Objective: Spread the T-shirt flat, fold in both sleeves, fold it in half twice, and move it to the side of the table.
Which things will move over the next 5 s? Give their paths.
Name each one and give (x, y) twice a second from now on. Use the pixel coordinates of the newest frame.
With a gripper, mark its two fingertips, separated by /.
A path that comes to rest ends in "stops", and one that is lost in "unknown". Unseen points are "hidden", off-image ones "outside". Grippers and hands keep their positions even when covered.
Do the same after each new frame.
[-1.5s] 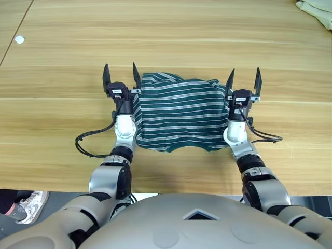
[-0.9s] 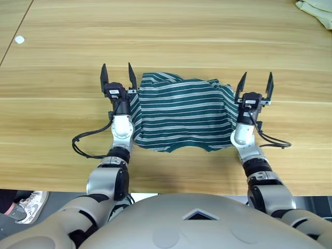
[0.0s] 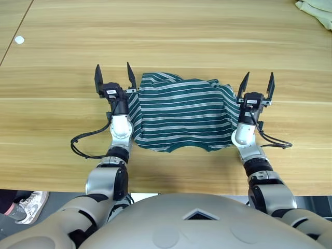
green striped T-shirt: (183, 113) (183, 113) (183, 113) (183, 113) (183, 113) (183, 113) (183, 113) (183, 113) (182, 112) (182, 112) (182, 78)
left gripper: (98, 64)/(128, 62) (117, 95)/(136, 103) (135, 125)/(145, 144) (159, 163)/(157, 189) (167, 144)/(168, 163) (156, 131)/(157, 151) (155, 127)/(156, 148) (154, 126)/(155, 146) (148, 129)/(149, 139) (146, 131)/(146, 135) outside
right gripper: (249, 72)/(272, 72) (240, 99)/(258, 93) (231, 126)/(244, 114) (218, 157)/(225, 141) (229, 152)/(237, 137) (207, 150)/(213, 136) (220, 149)/(227, 135) (223, 146)/(231, 130) (225, 142)/(229, 132) (224, 142)/(225, 138) outside

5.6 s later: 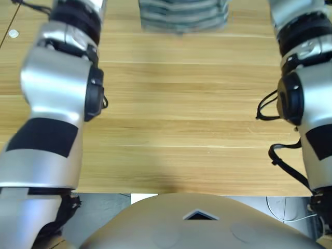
green striped T-shirt: (184, 9) (187, 65) (189, 99) (190, 101) (194, 106) (198, 116) (199, 118) (199, 119) stops
left gripper: outside (156, 94)/(157, 98) (153, 132)/(155, 139) (149, 128)/(155, 142) (145, 103)/(156, 122) (136, 96)/(146, 114) (131, 110)/(137, 126) (129, 120)/(131, 134) (135, 114)/(137, 127) (134, 117)/(135, 120) (149, 119)/(149, 122)
right gripper: outside (217, 104)/(218, 101) (215, 150)/(216, 144) (215, 143)/(218, 132) (204, 140)/(208, 129) (221, 138)/(226, 128) (252, 93)/(265, 83) (278, 57)/(297, 49) (286, 61)/(305, 53) (287, 61)/(305, 54) (282, 64)/(299, 57)

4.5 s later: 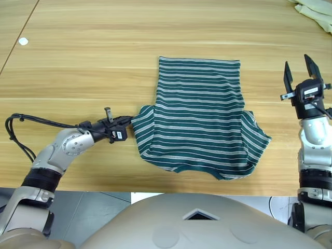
left gripper: (134, 117)/(135, 120) (149, 119)/(149, 122) (163, 120)/(163, 124) (175, 125)/(176, 130) (177, 139)/(182, 149) (169, 88)/(179, 104) (155, 69)/(167, 85) (151, 72)/(162, 85) (148, 78)/(159, 90) (150, 82)/(161, 94) (149, 83)/(160, 95)
right gripper: (287, 61)/(305, 54) (282, 64)/(299, 57) (276, 68)/(293, 61) (272, 71)/(288, 64) (272, 75)/(287, 67) (263, 142)/(271, 133) (272, 156)/(278, 147) (275, 150)/(278, 141) (267, 137)/(268, 129) (265, 134)/(266, 130) (264, 108)/(265, 105)

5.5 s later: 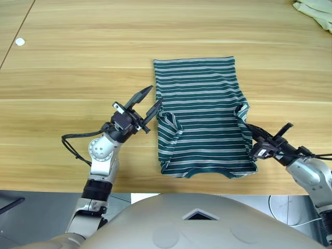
green striped T-shirt: (202, 118) (200, 118) (206, 119) (209, 120) (209, 120) (209, 120) (209, 120) (209, 120) (208, 119) (206, 117) (204, 117)
left gripper: (153, 86)/(163, 98) (155, 85)/(165, 96) (157, 108)/(164, 120) (160, 138)/(162, 149) (165, 165)/(162, 176) (173, 167)/(171, 178) (180, 162)/(179, 173) (184, 163)/(183, 171) (177, 161)/(177, 165) (169, 151)/(168, 154) (169, 149)/(168, 154)
right gripper: (244, 127)/(245, 123) (224, 126)/(224, 122) (234, 134)/(237, 127) (251, 127)/(258, 118) (268, 103)/(279, 94) (270, 93)/(282, 84) (271, 94)/(282, 85) (271, 97)/(282, 88) (268, 118)/(278, 110) (256, 152)/(262, 143) (241, 167)/(247, 157)

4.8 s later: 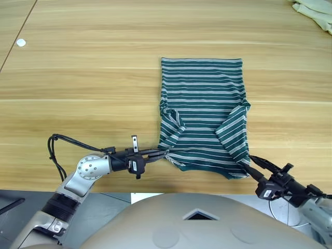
green striped T-shirt: (204, 117) (204, 117) (204, 117) (203, 116) (202, 116) (200, 108) (198, 90) (196, 76) (196, 78) (196, 85) (190, 114)
left gripper: (168, 150)/(168, 154) (169, 149)/(168, 153) (169, 147)/(169, 151) (168, 151)/(167, 155) (165, 159)/(165, 162) (161, 143)/(161, 147) (155, 94)/(156, 97) (149, 53)/(152, 57) (134, 50)/(142, 58) (94, 63)/(101, 64) (107, 66)/(114, 68)
right gripper: (242, 164)/(248, 155) (239, 172)/(244, 161) (238, 173)/(242, 162) (238, 167)/(241, 159) (237, 161)/(239, 155) (235, 136)/(237, 132) (231, 83)/(234, 79) (228, 42)/(233, 37) (213, 54)/(222, 43) (164, 89)/(167, 76) (192, 142)/(195, 130)

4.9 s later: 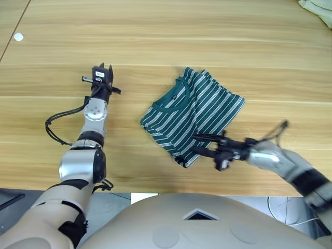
green striped T-shirt: (191, 114) (187, 117) (183, 120) (179, 123) (181, 123) (181, 123) (184, 123) (187, 123) (193, 121) (184, 131) (180, 137)
left gripper: (103, 63)/(110, 64) (123, 81)/(128, 84) (143, 98)/(146, 103) (163, 116)/(164, 122) (165, 116)/(165, 123) (165, 116)/(165, 123) (166, 116)/(166, 124) (166, 117)/(167, 124) (168, 117)/(169, 125) (175, 140)/(177, 148) (173, 70)/(175, 78)
right gripper: (190, 148)/(192, 136) (201, 119)/(208, 107) (213, 89)/(223, 77) (225, 59)/(238, 47) (200, 100)/(206, 89) (225, 105)/(234, 96) (227, 104)/(235, 95) (228, 104)/(235, 95) (238, 100)/(247, 90) (218, 80)/(233, 68) (201, 127)/(208, 115)

